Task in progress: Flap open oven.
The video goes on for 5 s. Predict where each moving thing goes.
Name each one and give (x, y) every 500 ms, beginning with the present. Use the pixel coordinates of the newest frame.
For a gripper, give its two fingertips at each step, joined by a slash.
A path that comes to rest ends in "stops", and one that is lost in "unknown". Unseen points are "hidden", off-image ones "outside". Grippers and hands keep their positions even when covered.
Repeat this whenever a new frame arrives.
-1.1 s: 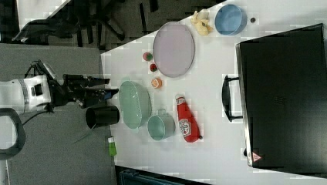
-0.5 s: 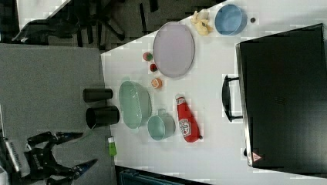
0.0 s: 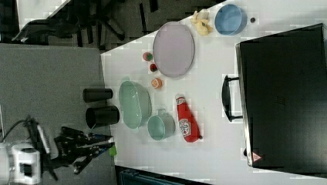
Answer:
oven door with black handle: (241, 98) (241, 98) (241, 98) (241, 98) (241, 98) (241, 98) (240, 98) (239, 98) (235, 97) (231, 96) (229, 96)
robot gripper: (112, 137)/(114, 144) (141, 131)/(144, 137) (170, 125)/(174, 129) (196, 118)/(200, 121) (217, 111)/(221, 111) (236, 103)/(241, 102) (235, 103)/(240, 102) (232, 102)/(238, 102) (226, 103)/(231, 102) (221, 103)/(224, 103) (201, 98)/(204, 98)

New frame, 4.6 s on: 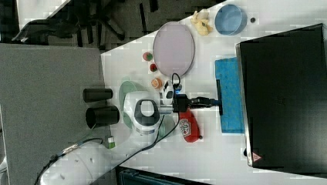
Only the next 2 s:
robot gripper: (219, 103)/(222, 103) (194, 97)/(197, 96) (168, 91)/(171, 91) (126, 101)/(131, 106) (98, 108)/(103, 117)

